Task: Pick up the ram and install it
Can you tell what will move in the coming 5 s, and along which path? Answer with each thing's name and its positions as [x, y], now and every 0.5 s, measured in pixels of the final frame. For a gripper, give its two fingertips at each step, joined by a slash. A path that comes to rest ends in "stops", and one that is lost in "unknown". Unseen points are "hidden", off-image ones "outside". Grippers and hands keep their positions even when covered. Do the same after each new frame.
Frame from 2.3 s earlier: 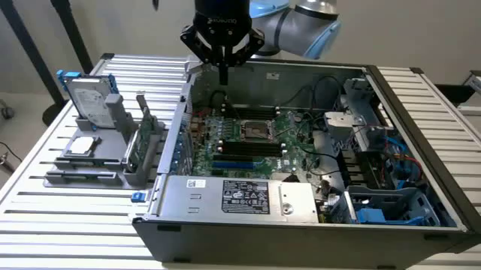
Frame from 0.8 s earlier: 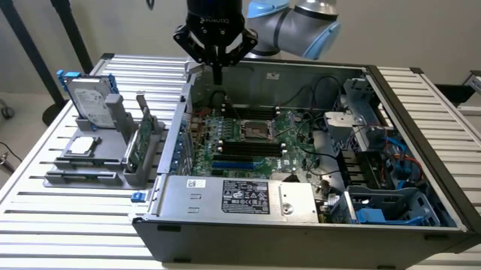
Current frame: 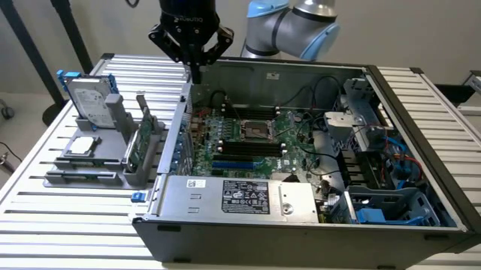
gripper: [195, 81]/[195, 81] [182, 81]/[182, 80] [169, 80]/[169, 80] [156, 81]/[156, 81] [143, 82]/[143, 82] [130, 84]/[130, 84] [117, 86]/[117, 86] [104, 88]/[104, 88] [92, 89]/[91, 89] [79, 91]/[78, 91] [67, 93]/[66, 93]

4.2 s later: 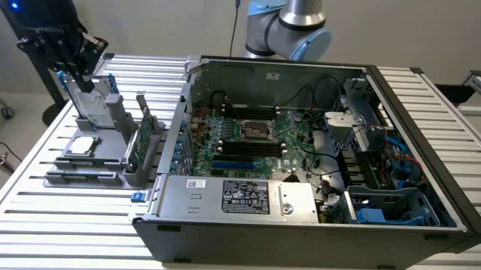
gripper: [86, 90]/[86, 90] [74, 92]/[73, 92] [64, 94]/[63, 94] [59, 99]/[59, 99] [57, 104]/[57, 104] [57, 106]/[57, 106] stops

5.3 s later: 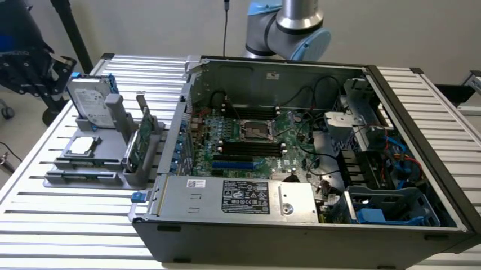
gripper: [57, 109]/[57, 109] [58, 110]/[58, 111] [58, 112]/[58, 112] [59, 113]/[59, 113] [59, 114]/[59, 115] [60, 116]/[59, 116] [60, 117]/[60, 117] [60, 118]/[60, 118] stops

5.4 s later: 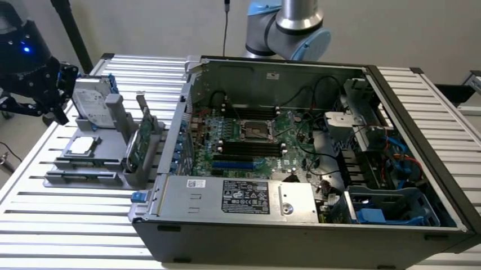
gripper: [61, 122]/[61, 123] [61, 123]/[61, 124] [62, 125]/[61, 125] [62, 125]/[62, 126] [62, 126]/[61, 126] [56, 129]/[55, 129] [52, 134]/[52, 135] [54, 136]/[53, 136] [55, 138]/[55, 138] stops

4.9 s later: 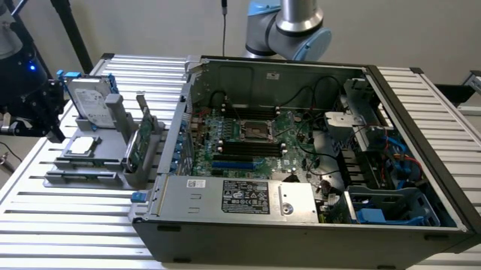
gripper: [57, 141]/[57, 141] [57, 141]/[57, 141] [57, 142]/[57, 142] [56, 144]/[56, 144] [55, 148]/[55, 148] [58, 151]/[58, 151] [62, 152]/[62, 152] [67, 152]/[62, 159] [71, 151]/[62, 165] [73, 154]/[65, 168] [75, 157]/[67, 171]

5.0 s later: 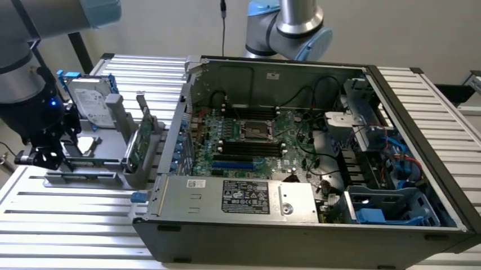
gripper: [75, 157]/[67, 171] [78, 160]/[70, 174] [80, 162]/[72, 176] [82, 163]/[75, 177] [81, 164]/[74, 178] [83, 167]/[76, 180] stops

